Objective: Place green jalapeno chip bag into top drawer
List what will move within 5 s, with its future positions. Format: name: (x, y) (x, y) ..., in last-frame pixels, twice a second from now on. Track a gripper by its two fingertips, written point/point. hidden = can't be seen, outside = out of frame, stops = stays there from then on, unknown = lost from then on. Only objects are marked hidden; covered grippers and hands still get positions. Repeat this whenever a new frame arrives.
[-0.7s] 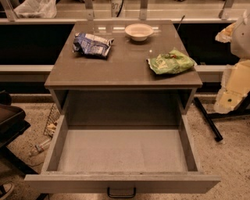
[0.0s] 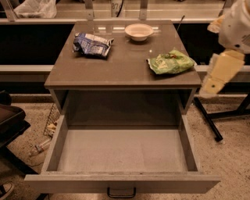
green jalapeno chip bag: (171, 63) (171, 63) (171, 63) (171, 63) (171, 63) (171, 63) (170, 63) (169, 62) (168, 61) (169, 60) (176, 56)
robot gripper with yellow fingers: (205, 95)/(209, 28) (183, 70)/(194, 13) (175, 62)/(190, 9) (172, 64)/(187, 15) (169, 69)/(182, 26) (166, 75)/(177, 38) (166, 75)/(173, 46) (167, 72)/(171, 50) (168, 68)/(168, 54) (167, 66)/(168, 56) (173, 62)/(175, 51)

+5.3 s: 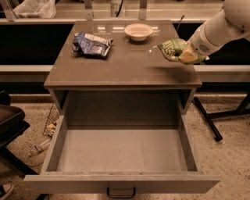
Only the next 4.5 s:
green jalapeno chip bag: (182, 52) (188, 58) (189, 80) (166, 102) (156, 110) (151, 114) (138, 126) (124, 139) (121, 143) (120, 143)
robot gripper with yellow fingers: (180, 58)/(181, 47) (188, 65)/(190, 52) (191, 87)/(193, 73) (173, 110)/(174, 94) (163, 118)/(165, 102) (159, 122)/(160, 106) (144, 133)/(144, 118) (129, 145)/(128, 130) (125, 149)/(124, 134) (126, 150)/(124, 133)

